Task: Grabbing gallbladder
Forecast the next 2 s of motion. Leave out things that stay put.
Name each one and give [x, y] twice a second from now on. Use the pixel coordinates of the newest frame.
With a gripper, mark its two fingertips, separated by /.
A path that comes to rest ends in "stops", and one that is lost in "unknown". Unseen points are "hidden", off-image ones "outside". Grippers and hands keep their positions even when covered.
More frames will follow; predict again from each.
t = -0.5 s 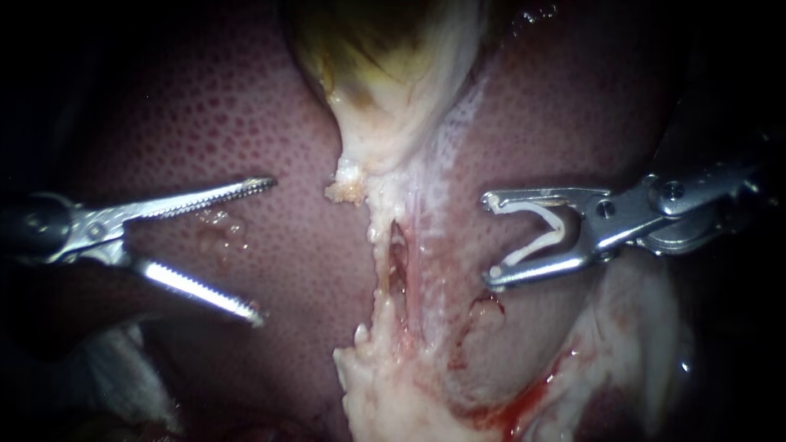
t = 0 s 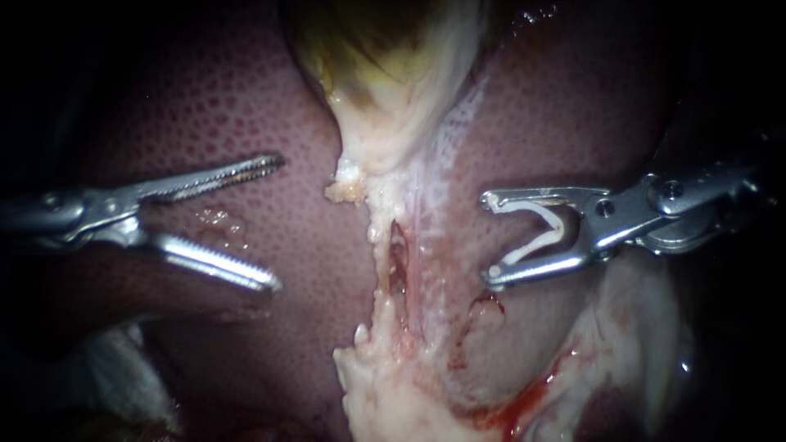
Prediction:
left gripper: [281, 161]/[279, 286] [326, 148]/[332, 248] [354, 142]/[363, 212] [347, 149]/[350, 179] [320, 150]/[320, 162]

